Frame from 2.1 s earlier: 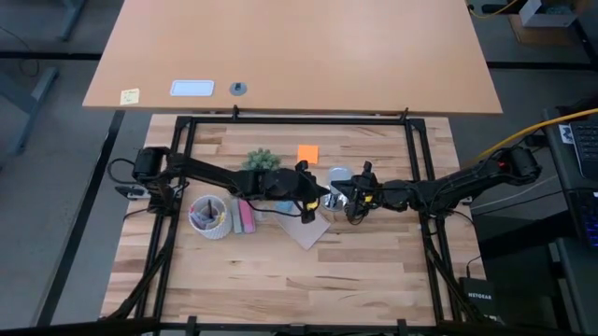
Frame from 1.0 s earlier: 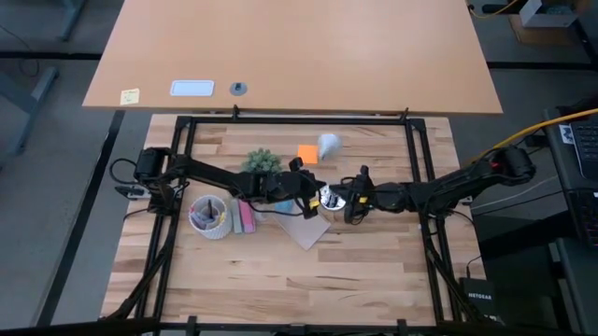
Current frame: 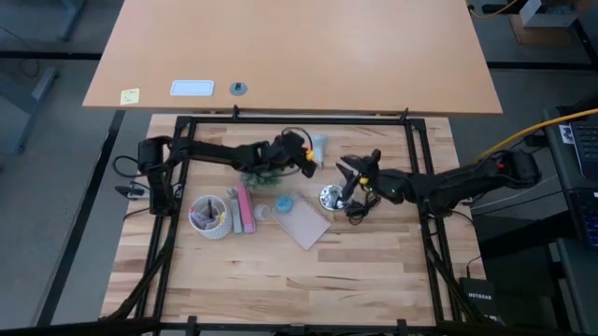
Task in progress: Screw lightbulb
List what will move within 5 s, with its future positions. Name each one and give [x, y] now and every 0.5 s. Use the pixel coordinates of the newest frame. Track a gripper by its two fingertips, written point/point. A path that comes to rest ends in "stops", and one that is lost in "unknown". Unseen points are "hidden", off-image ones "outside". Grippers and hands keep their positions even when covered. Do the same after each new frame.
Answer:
robot's left gripper: [309, 151]/[314, 155] [315, 157]/[319, 159] [314, 159]/[319, 161] [312, 157]/[318, 162] [308, 154]/[319, 156] [317, 154]/[328, 155] stops
robot's right gripper: [337, 162]/[341, 157] [342, 155]/[346, 151] [345, 157]/[349, 154] [345, 157]/[349, 154] [345, 157]/[349, 154] [343, 155]/[348, 151] [343, 156]/[347, 152] [342, 153]/[346, 150] [333, 158]/[337, 156] [326, 165]/[329, 161] [321, 172]/[322, 168]

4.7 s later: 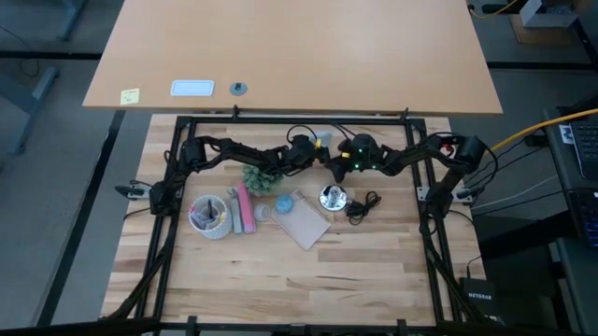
robot's left gripper: [317, 152]/[328, 151] [318, 152]/[328, 150] [312, 152]/[323, 149] [317, 150]/[327, 147] [319, 151]/[330, 149] [325, 146]/[334, 143] [332, 139]/[343, 138] [317, 150]/[330, 149] [313, 143]/[325, 140] [314, 146]/[326, 143] [317, 150]/[328, 147]
robot's right gripper: [325, 166]/[328, 163] [321, 173]/[322, 170] [319, 177]/[318, 173] [323, 168]/[322, 163] [327, 151]/[329, 147] [350, 121]/[355, 119] [347, 136]/[352, 134] [345, 140]/[349, 138] [342, 142]/[346, 140] [335, 147]/[338, 145] [334, 145]/[338, 142]

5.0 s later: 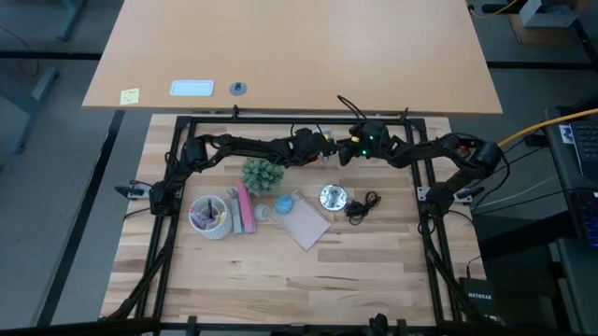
white light bulb: [320, 143] [315, 142] [308, 140] [302, 136] [301, 135] [307, 134] [313, 132] [320, 133] [309, 125] [280, 119] [282, 160]
orange sticky note pad: [306, 154] [306, 154] [306, 154] [295, 153] [293, 153] [292, 154] stops
robot's left gripper: [317, 150]/[328, 147] [321, 156]/[333, 156] [306, 148]/[318, 144] [295, 141]/[306, 135] [295, 141]/[304, 136] [296, 143]/[303, 141] [306, 143]/[313, 142] [312, 141]/[320, 143] [307, 134]/[314, 139] [274, 122]/[282, 129] [275, 169]/[282, 175]
robot's right gripper: [334, 145]/[338, 142] [340, 133]/[344, 129] [338, 139]/[342, 136] [339, 142]/[343, 138] [339, 144]/[343, 140] [340, 146]/[344, 142] [341, 144]/[345, 140] [340, 146]/[344, 142] [340, 147]/[343, 143] stops

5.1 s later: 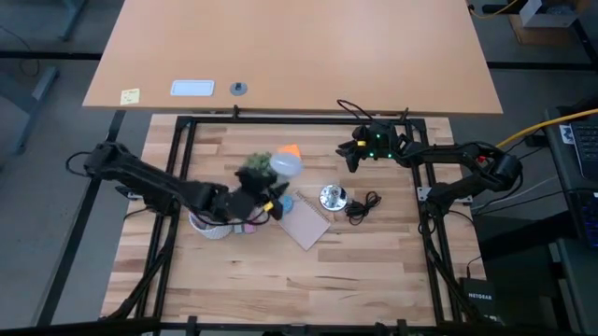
white light bulb: [284, 171] [311, 173] [325, 175] [329, 177] [328, 178] [328, 180] [330, 178] [331, 179] stops
robot's left gripper: [281, 175]/[287, 181] [312, 179]/[315, 186] [324, 179]/[325, 187] [331, 181]/[333, 190] [331, 181]/[333, 189] [331, 182]/[333, 190] [334, 180]/[336, 188] [334, 180]/[336, 188] [332, 183]/[334, 191] stops
robot's right gripper: [337, 151]/[339, 147] [332, 156]/[333, 152] [332, 161]/[331, 157] [330, 170]/[329, 166] [328, 166]/[328, 161] [329, 164]/[329, 159] [344, 160]/[345, 154] [358, 173]/[359, 169] [356, 159]/[357, 154] [351, 161]/[353, 155] [349, 164]/[352, 158]

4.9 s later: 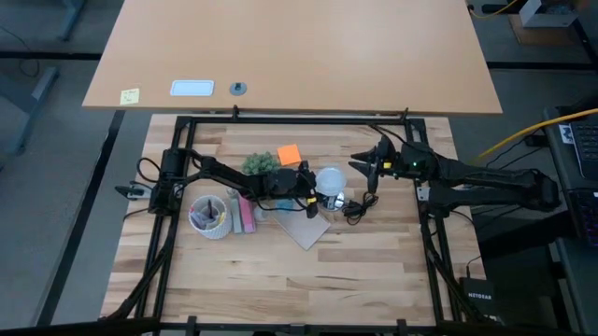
robot's right gripper: [349, 163]/[352, 157] [339, 168]/[342, 162] [334, 168]/[337, 162] [336, 175]/[338, 169] stops

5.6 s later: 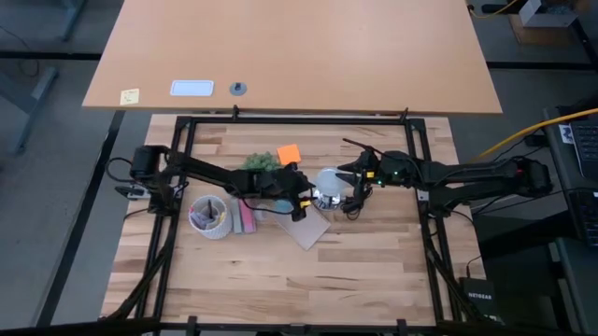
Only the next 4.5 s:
robot's left gripper: [316, 188]/[318, 198] [316, 200]/[317, 206] [320, 194]/[320, 195] [316, 186]/[316, 186] [314, 179]/[314, 179] [314, 182]/[314, 182] [309, 190]/[309, 190] [309, 191]/[309, 191] [310, 197]/[310, 197] [315, 199]/[315, 199]

